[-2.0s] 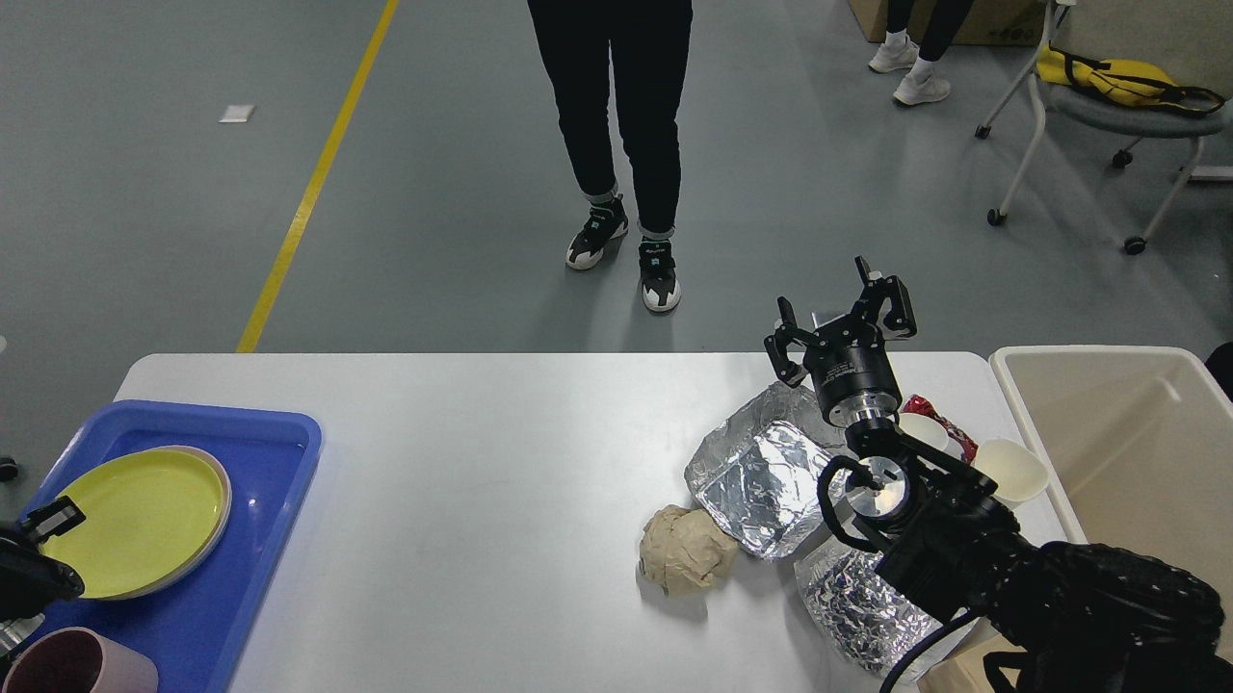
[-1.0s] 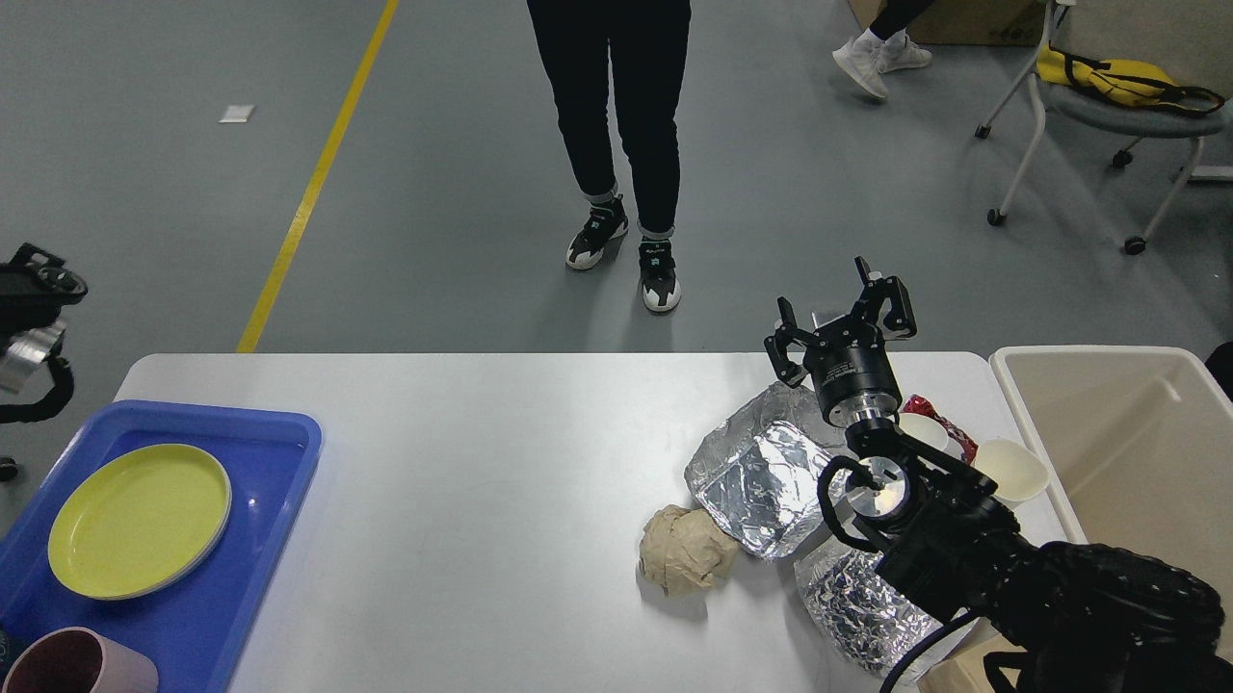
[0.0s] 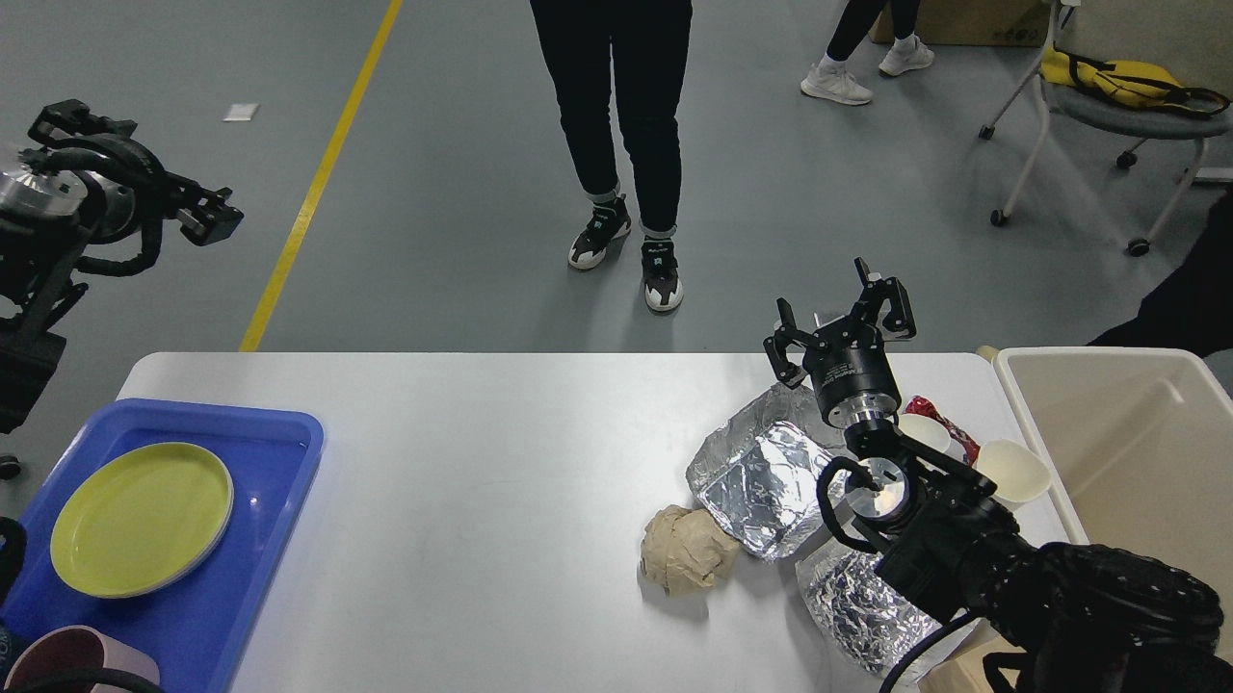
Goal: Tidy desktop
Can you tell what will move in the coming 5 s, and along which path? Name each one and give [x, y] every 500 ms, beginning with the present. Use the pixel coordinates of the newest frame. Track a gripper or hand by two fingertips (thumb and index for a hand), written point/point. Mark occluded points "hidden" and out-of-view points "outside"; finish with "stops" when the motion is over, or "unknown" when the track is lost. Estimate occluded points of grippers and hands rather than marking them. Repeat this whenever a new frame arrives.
robot's left gripper: [149, 145]/[232, 207] [90, 130]/[188, 175] [242, 190]/[325, 234] [324, 228]/[402, 272] [333, 260]/[408, 302] stops
robot's right gripper: [857, 256]/[788, 293] [854, 255]/[784, 292] [854, 256]/[784, 293] [854, 256]/[784, 294] [854, 255]/[784, 293] [855, 256]/[785, 293] [859, 256]/[789, 294] [859, 256]/[790, 293] [851, 209]/[779, 249] [1010, 64]/[923, 116] outside/[956, 52]

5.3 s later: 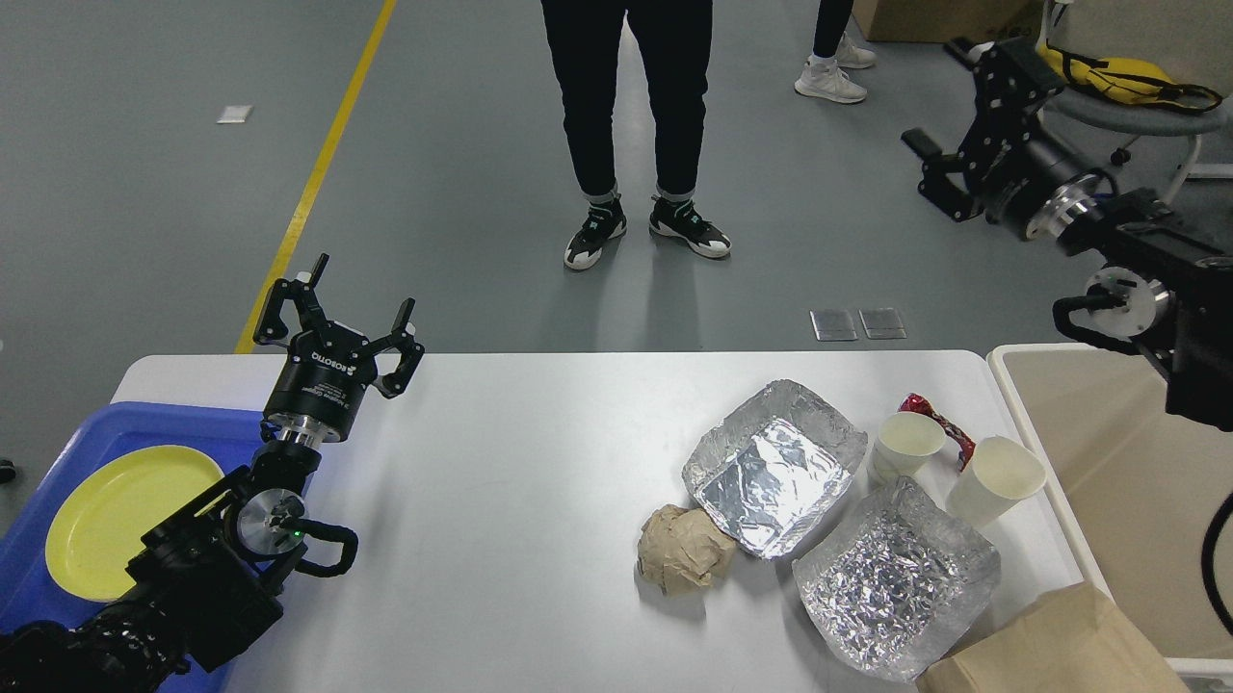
brown paper bag: [1058, 654] [1058, 654] [1058, 654] [1058, 654] [1058, 654] [1058, 654] [1045, 671] [1044, 672] [1055, 670] [1105, 646] [1029, 537]
robot's right gripper: [934, 45]/[900, 128] [855, 144]/[874, 218] [769, 291]/[828, 337] [756, 328]/[833, 360] [800, 445]/[893, 457] [948, 530]/[1044, 558] [1007, 637]/[1104, 681] [1023, 674]/[1039, 684] [1035, 691]/[1035, 691] [1083, 666]/[1083, 666] [1116, 469]/[1116, 469]

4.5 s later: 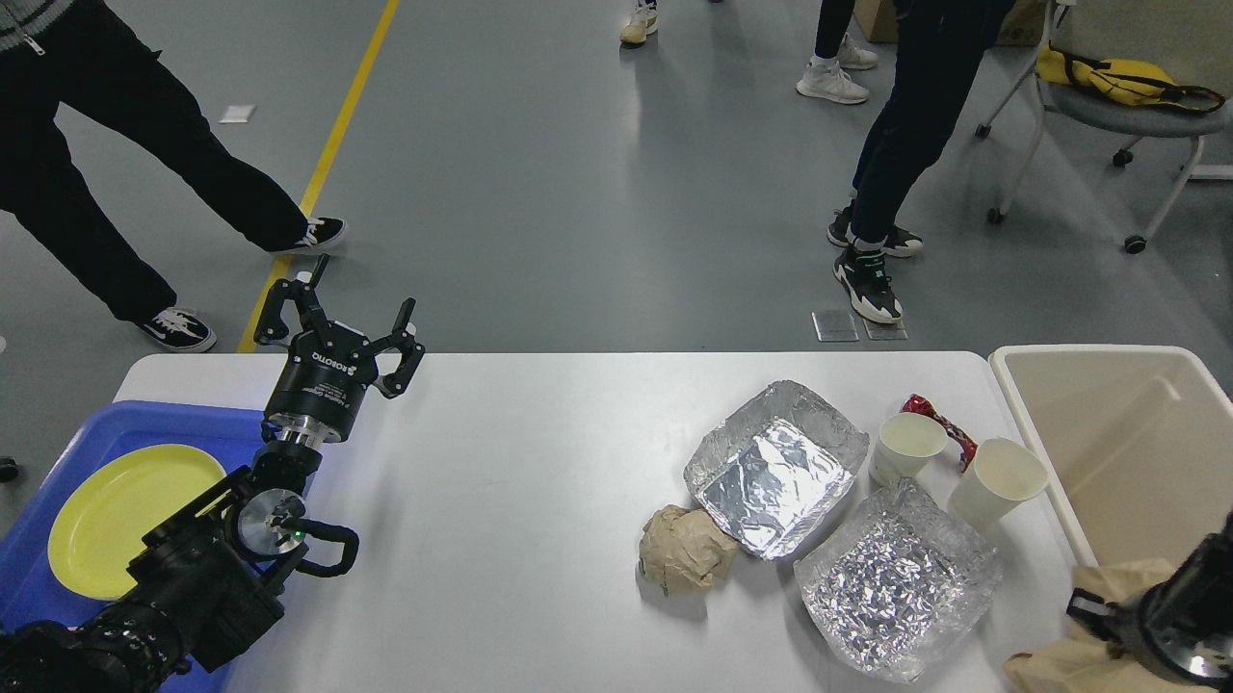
brown paper bag: [1108, 645] [1024, 530] [941, 486] [1122, 502] [1213, 521] [1190, 544] [1157, 597] [1162, 608] stops
robot's right gripper: [1093, 658]/[1093, 658] [1100, 461]/[1100, 461] [919, 425]/[919, 425] [1133, 447]/[1133, 447] outside [1230, 501]/outside [1204, 469]/outside [1146, 368]/[1211, 422] [1052, 285]/[1104, 340] [877, 315]/[954, 345] [835, 485]/[924, 495]

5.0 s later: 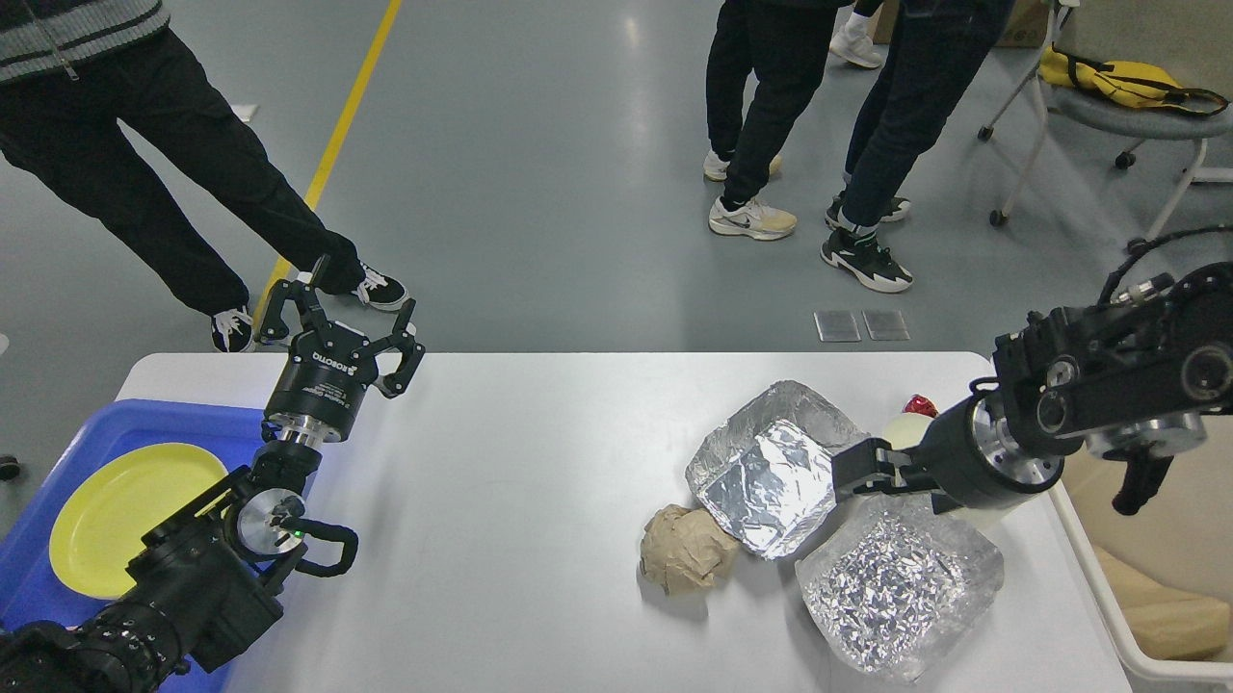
crinkled foil tray: [898, 581] [898, 581] [898, 581] [898, 581] [898, 577] [898, 568] [895, 512] [906, 407] [1121, 400] [1194, 440] [1193, 488]
hand of person in black top on the left: outside outside outside outside outside outside outside outside outside [902, 98]/[880, 123] [917, 89]/[899, 106]
hand of person in black top on the right: outside outside outside outside outside outside outside outside outside [1083, 19]/[1085, 58] [1143, 127]/[1145, 148]
robot's right gripper: [832, 481]/[921, 491] [900, 575]/[986, 609] [928, 594]/[1005, 642] [923, 596]/[966, 633] [942, 621]/[942, 621] [965, 628]/[965, 628] [965, 490]/[965, 490] [952, 392]/[952, 392] [1212, 407]/[1212, 407] outside outside

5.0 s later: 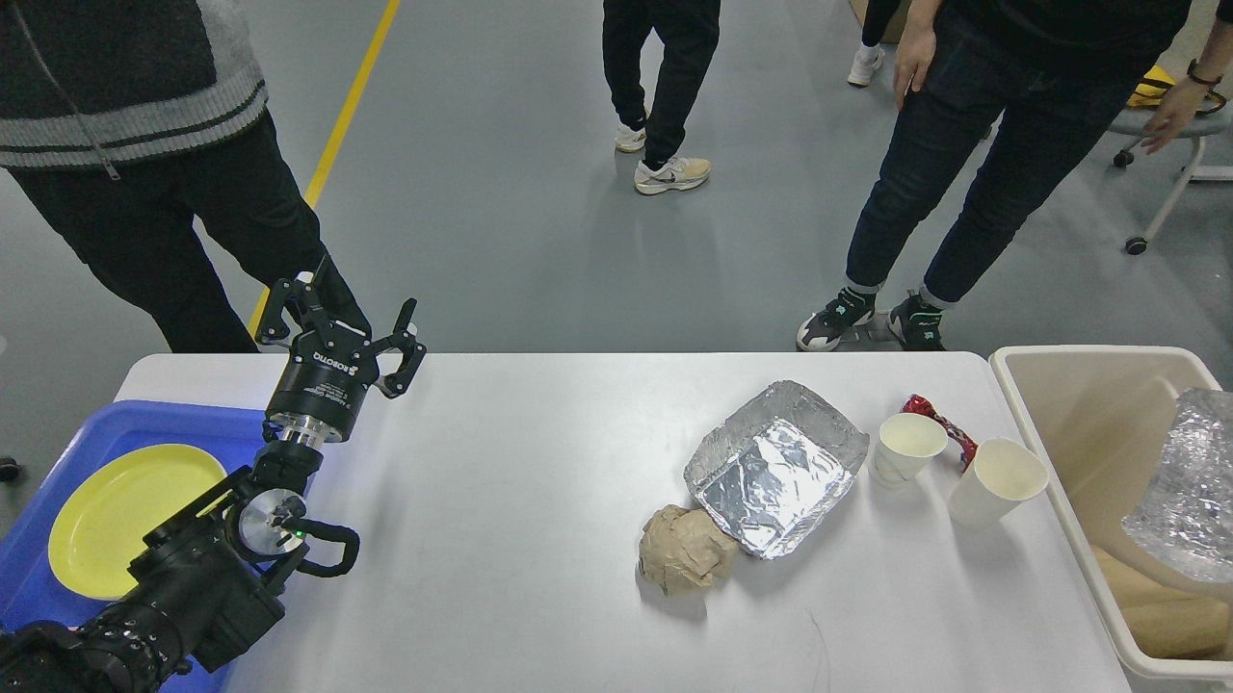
crinkled foil tray: [1193, 489] [1125, 519] [1102, 534] stops
white paper cup: [907, 449] [907, 449] [907, 449] [907, 449] [907, 449] [907, 449] [904, 449] [902, 450] [902, 458] [909, 465] [974, 394]
white paper cup: [998, 481] [998, 481] [998, 481] [998, 481] [998, 481] [998, 481] [995, 484] [991, 487] [979, 482] [966, 478] [1030, 414]
hand of person in black top on the left: [917, 89]/[900, 106] outside outside outside outside [880, 91]/[865, 102] [880, 109]/[861, 110] [893, 118]/[870, 118] [876, 107]/[862, 114] [898, 119]/[885, 128] [876, 123]/[861, 122]
hand of person in black top on the right: [1144, 129]/[1146, 150] [1140, 75]/[1120, 110] outside outside outside [1119, 142]/[1127, 156] [1074, 149]/[1077, 165] [1059, 36]/[1059, 53] outside outside outside
hand of person in striped jacket on the left: outside outside [10, 200]/[19, 212] [21, 191]/[28, 209] [45, 199]/[53, 218] [59, 203]/[68, 219] [71, 207]/[80, 222] stops
robot's right gripper: outside outside [1064, 243]/[1146, 281] [834, 357]/[926, 369] [902, 390]/[984, 411] [939, 419]/[1018, 439] [938, 440]/[1015, 463] [920, 438]/[994, 464] [938, 460]/[938, 460] [942, 458]/[942, 458] [1009, 394]/[1009, 394]

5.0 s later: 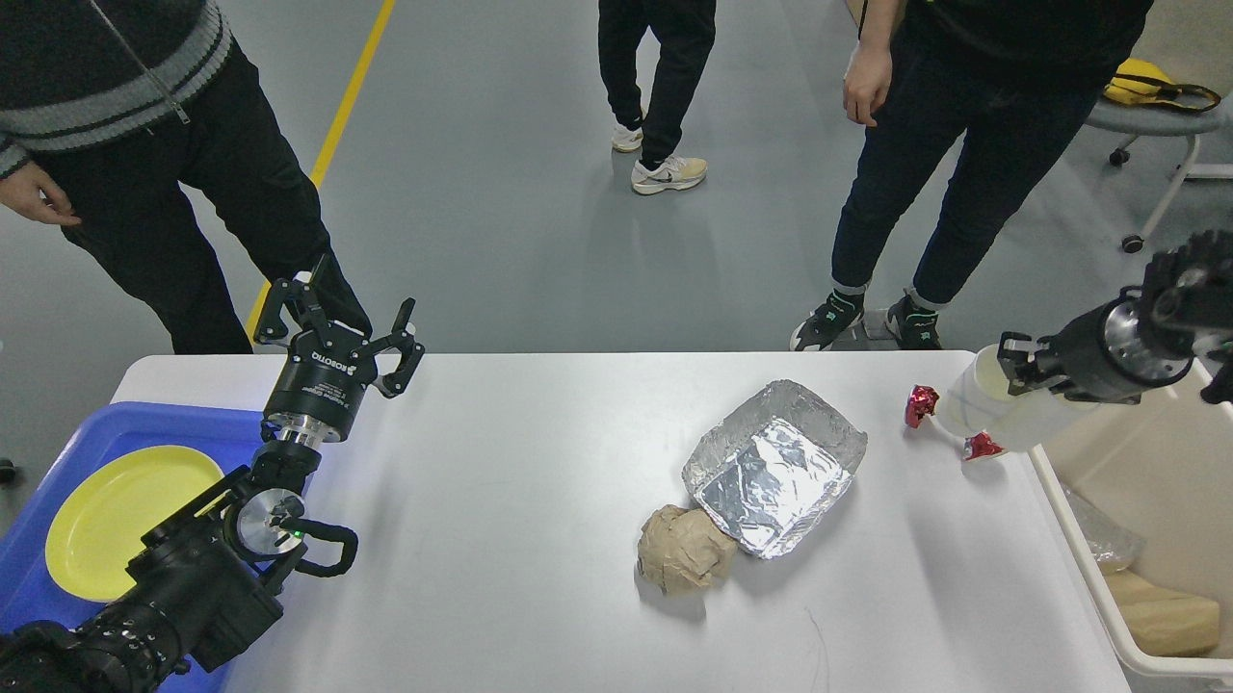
white paper cup: [979, 389] [1027, 374] [1176, 401] [1144, 454] hidden [1077, 512] [1079, 506] hidden hidden hidden hidden
white paper cup: [1035, 410] [1089, 395] [1221, 400] hidden hidden hidden hidden hidden hidden hidden hidden
hand of person in black top on the left: [875, 123]/[859, 121] [882, 116]/[861, 114] [892, 112]/[868, 111] [910, 111]/[888, 112] [909, 108]/[888, 106] [915, 108]/[896, 104] [898, 90]/[876, 91] [855, 50]/[826, 63] [795, 17]/[771, 31] [777, 33]/[748, 35] [784, 46]/[738, 48]
robot's right gripper: [1014, 385]/[1014, 385] [1007, 344]/[1007, 344] outside [1133, 441]/[1220, 476] [1134, 432]/[1223, 464] [981, 217]/[1055, 252] [762, 422]/[854, 421] [794, 469]/[874, 512] [776, 490]/[836, 544] stops

